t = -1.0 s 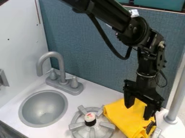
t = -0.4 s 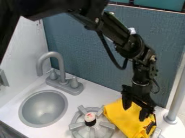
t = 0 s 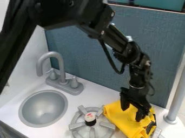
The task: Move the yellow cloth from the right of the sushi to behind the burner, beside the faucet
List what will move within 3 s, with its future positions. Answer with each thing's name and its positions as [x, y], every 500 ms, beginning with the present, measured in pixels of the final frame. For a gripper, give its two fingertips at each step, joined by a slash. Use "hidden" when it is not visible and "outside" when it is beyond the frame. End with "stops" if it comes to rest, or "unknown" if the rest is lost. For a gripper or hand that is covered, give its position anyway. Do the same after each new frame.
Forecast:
yellow cloth: [131, 118] [130, 117] [129, 116] [119, 108] [105, 100] [96, 99] [95, 98]
black robot gripper: [124, 110]/[138, 121] [122, 113]/[135, 122] [119, 113]/[133, 121] [106, 105]/[120, 111] [90, 98]/[105, 100] [82, 93]/[99, 96] [82, 83]/[100, 86]

